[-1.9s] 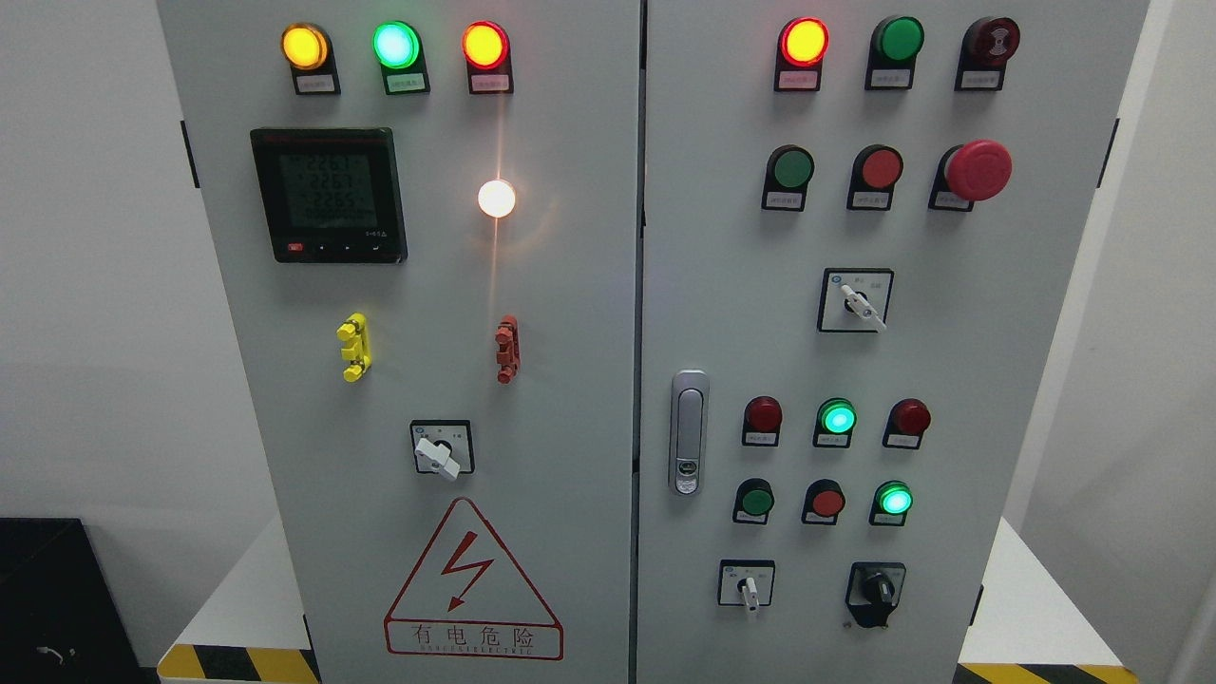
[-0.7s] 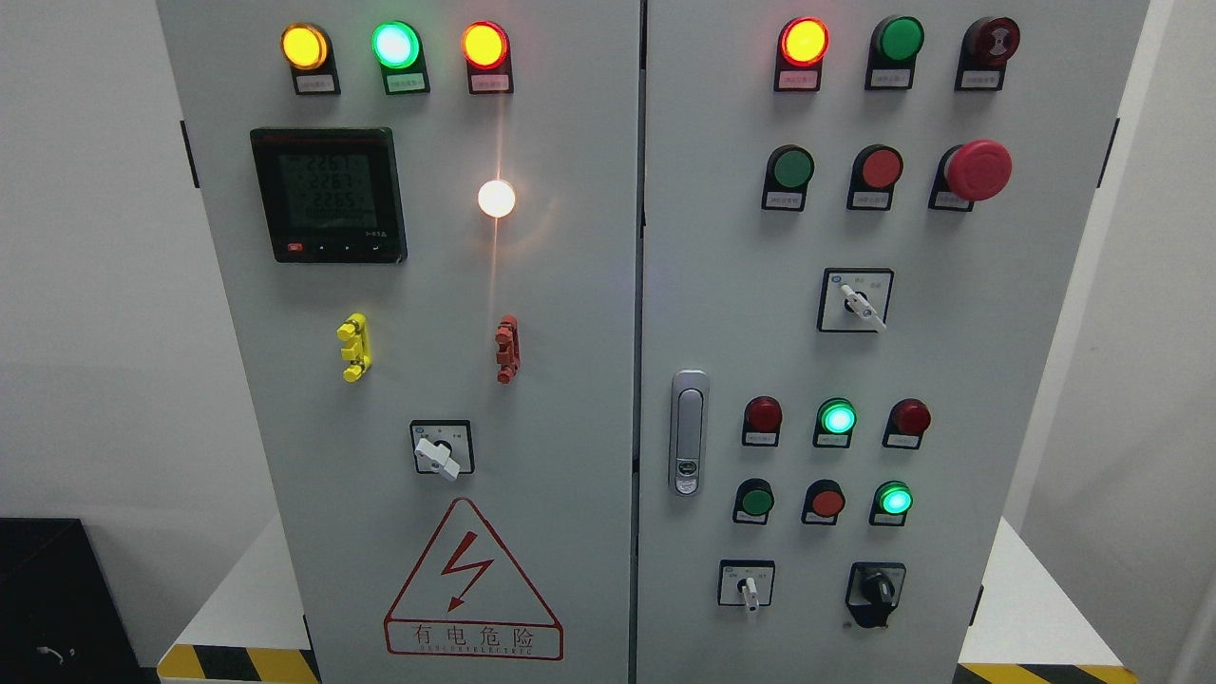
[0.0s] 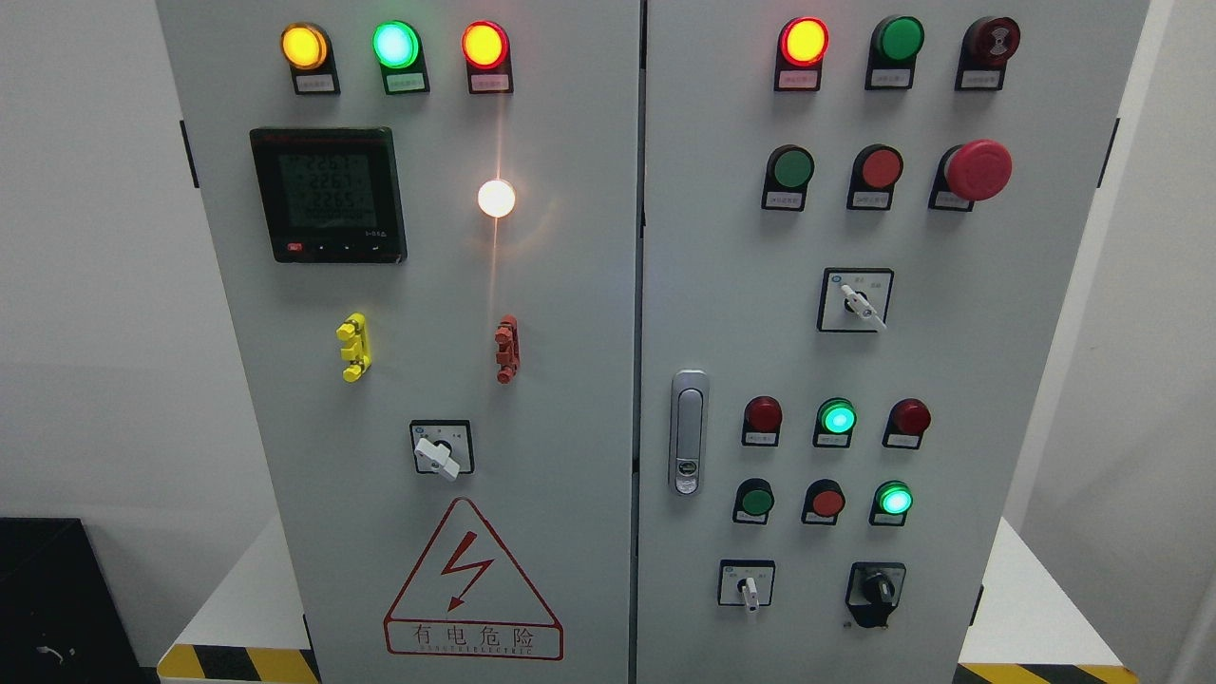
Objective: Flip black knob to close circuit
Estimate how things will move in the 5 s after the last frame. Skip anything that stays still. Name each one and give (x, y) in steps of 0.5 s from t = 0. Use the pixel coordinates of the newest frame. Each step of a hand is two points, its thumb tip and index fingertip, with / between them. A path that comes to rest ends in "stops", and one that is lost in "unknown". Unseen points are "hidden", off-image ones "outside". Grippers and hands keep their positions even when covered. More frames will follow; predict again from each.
five-fingered robot hand: outside outside outside outside outside outside (836, 655)/(923, 640) (839, 634)/(926, 619) (842, 612)/(931, 600) (851, 610)/(939, 597) (861, 612)/(948, 598)

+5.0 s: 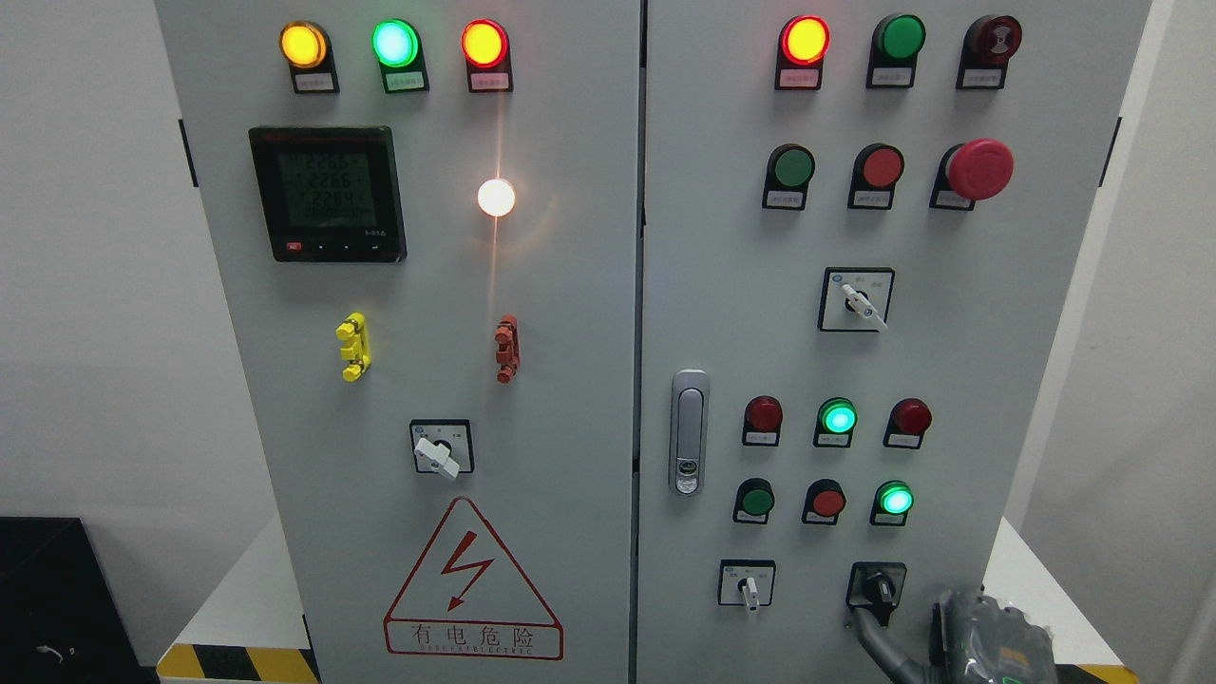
five-fingered robot hand: (861, 612)/(948, 598) (868, 614)/(958, 602) (874, 616)/(963, 604) (880, 618)/(967, 602) (884, 619)/(972, 600) (887, 619)/(975, 598) (884, 618)/(971, 598) (866, 610)/(955, 598) (858, 621)/(949, 615) (853, 637)/(944, 637) (864, 665)/(931, 663)

